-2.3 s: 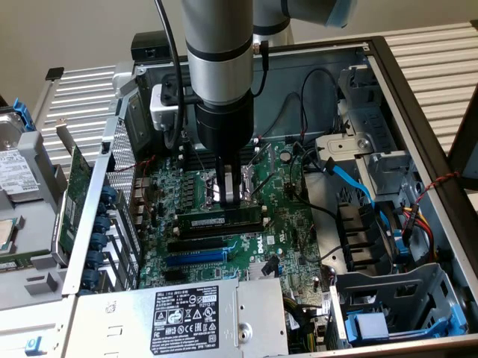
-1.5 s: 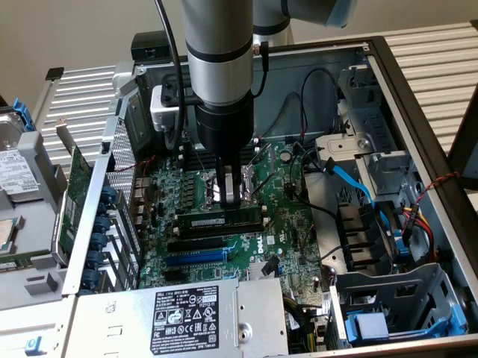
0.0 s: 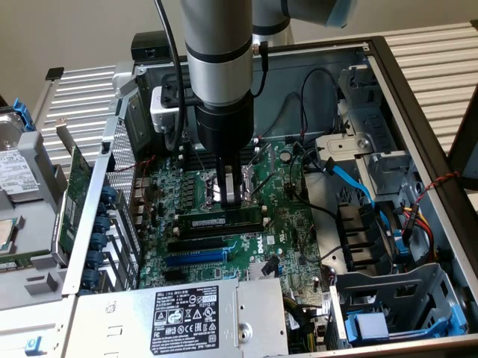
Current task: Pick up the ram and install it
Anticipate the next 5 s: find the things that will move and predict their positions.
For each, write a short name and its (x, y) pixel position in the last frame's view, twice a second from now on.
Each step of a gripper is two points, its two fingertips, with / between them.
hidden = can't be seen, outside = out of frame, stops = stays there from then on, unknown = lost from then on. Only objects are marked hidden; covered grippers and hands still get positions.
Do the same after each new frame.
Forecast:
black robot gripper: (232, 220)/(231, 215) (232, 220)/(231, 215) (231, 221)/(230, 212) (230, 221)/(229, 208) (229, 216)/(228, 202) (229, 214)/(228, 199) (229, 214)/(228, 199) (228, 213)/(227, 200) (226, 211)/(225, 203) (223, 210)/(223, 205) (221, 211)/(220, 207)

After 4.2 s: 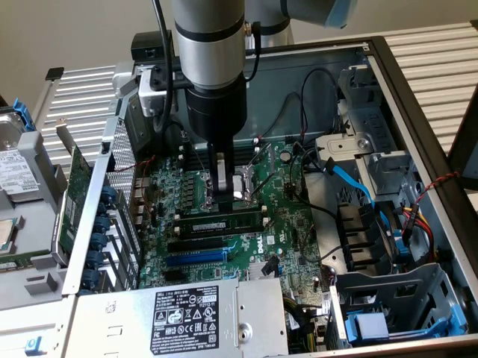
black robot gripper: (225, 210)/(224, 204) (222, 211)/(222, 206) (221, 211)/(220, 207) (221, 212)/(220, 208) (221, 213)/(220, 209) (221, 214)/(220, 210) (221, 215)/(220, 211) stops

